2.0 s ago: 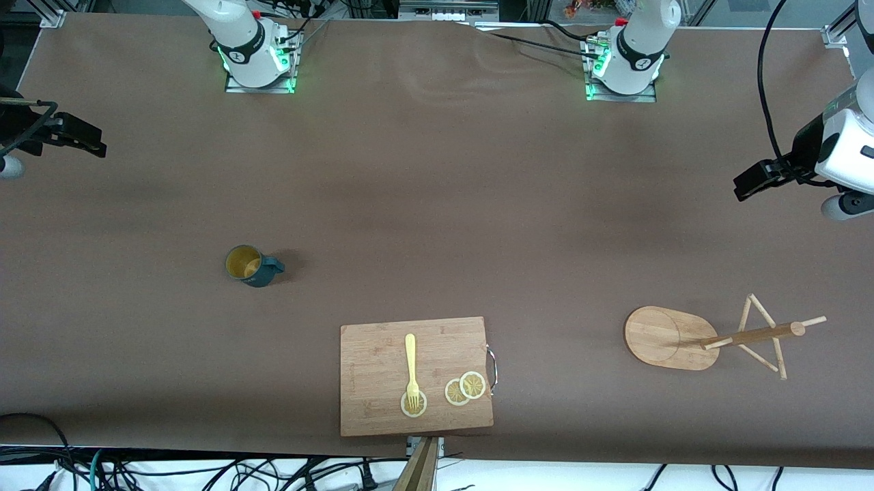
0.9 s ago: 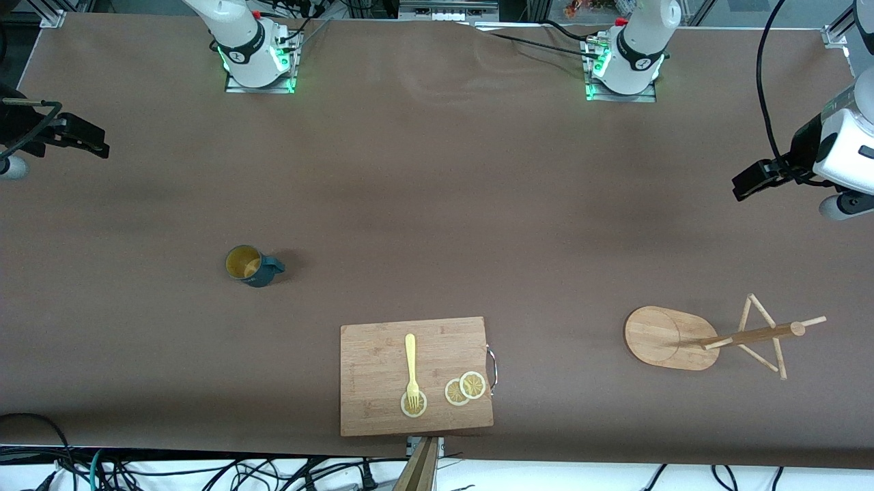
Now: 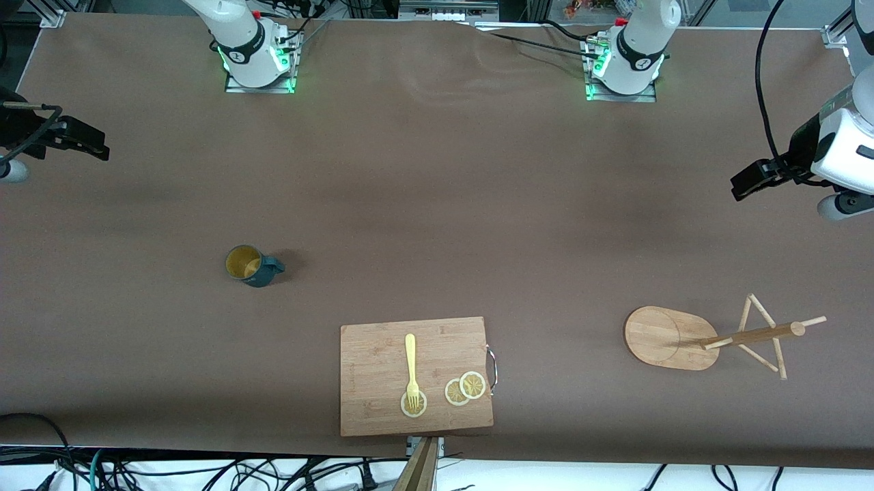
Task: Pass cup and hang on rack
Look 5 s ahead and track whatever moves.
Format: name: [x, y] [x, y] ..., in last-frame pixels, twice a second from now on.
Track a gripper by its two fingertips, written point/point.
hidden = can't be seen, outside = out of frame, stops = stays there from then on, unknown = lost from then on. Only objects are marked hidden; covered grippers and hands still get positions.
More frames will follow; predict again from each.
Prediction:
teal mug with yellow inside: [253, 266] [253, 266] [253, 266] [253, 266] [253, 266] [253, 266] [262, 268] [271, 270] [354, 258] [438, 244] [459, 228]
robot's left gripper: [737, 194]/[790, 178] [737, 194]/[791, 178] [738, 194]/[792, 178] [736, 195]/[789, 179] [729, 202]/[782, 186] [724, 178]/[778, 167] [714, 177]/[768, 170] [710, 177]/[764, 170] [709, 178]/[762, 171] [692, 184]/[744, 178] [661, 178]/[709, 173]
robot's right gripper: [46, 153]/[104, 155] [70, 177]/[123, 178] [115, 217]/[161, 217] [167, 241]/[207, 240] [199, 254]/[236, 254] [208, 261]/[242, 261] [232, 262]/[239, 262] [240, 271]/[241, 271] [334, 260]/[335, 260] [420, 239]/[421, 240] [446, 221]/[447, 222]

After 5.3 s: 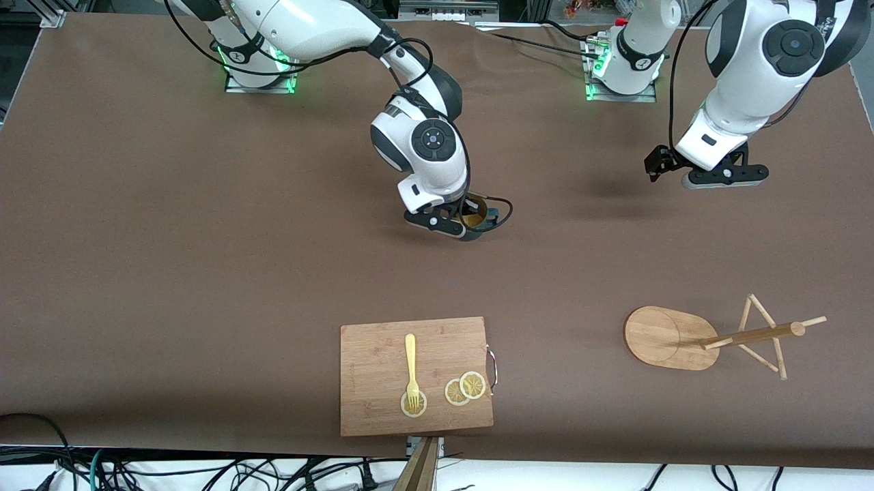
robot's left gripper: [653, 178]/[697, 175] [682, 177]/[717, 189] [693, 158]/[716, 184] [679, 159]/[687, 194] [641, 168]/[644, 206] [591, 185]/[594, 223] [548, 209]/[551, 246] [510, 212]/[515, 248] [490, 210]/[495, 245] [481, 210]/[485, 238] [485, 228]/[486, 236]
robot's right gripper: [453, 214]/[454, 214] [451, 216]/[453, 217] [447, 217]/[457, 221] [423, 211]/[458, 226] [353, 225]/[396, 235] [247, 237]/[297, 237] [116, 219]/[173, 213] [31, 165]/[96, 166] [0, 130]/[67, 134] [17, 134]/[77, 135] [16, 135]/[76, 136]

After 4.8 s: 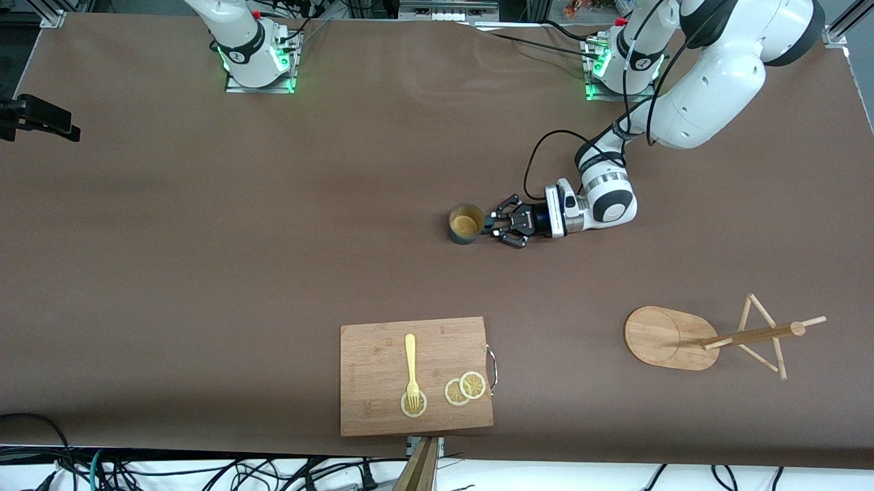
teal mug with yellow inside: [467, 224] [491, 240] [549, 230] [621, 194] [674, 177] [710, 192] [723, 220] [730, 251] [736, 276] [746, 291] [754, 302]
robot's left gripper: [480, 222]/[482, 233] [502, 239]/[504, 246] [561, 233]/[563, 242] [639, 191]/[639, 200] [688, 171]/[686, 180] [723, 181]/[719, 188] [751, 217]/[746, 220] [758, 237]/[752, 236] [756, 267]/[749, 263] [767, 277]/[760, 272] [774, 292]/[767, 287]

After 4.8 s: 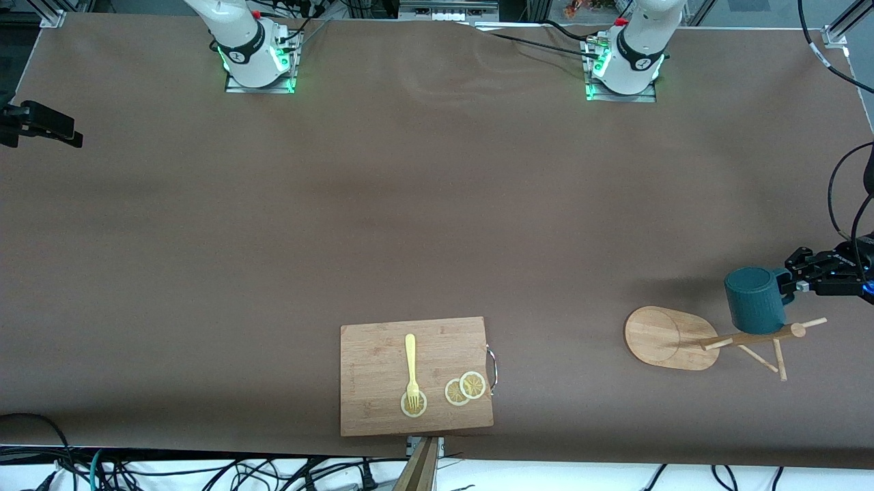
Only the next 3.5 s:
robot's left gripper: [779, 288]/[772, 282] [774, 294]/[767, 288] [793, 306]/[772, 286] [820, 295]/[799, 271] [857, 238]/[855, 220] [822, 207]/[861, 195] [746, 171]/[800, 165] [739, 166]/[791, 161]

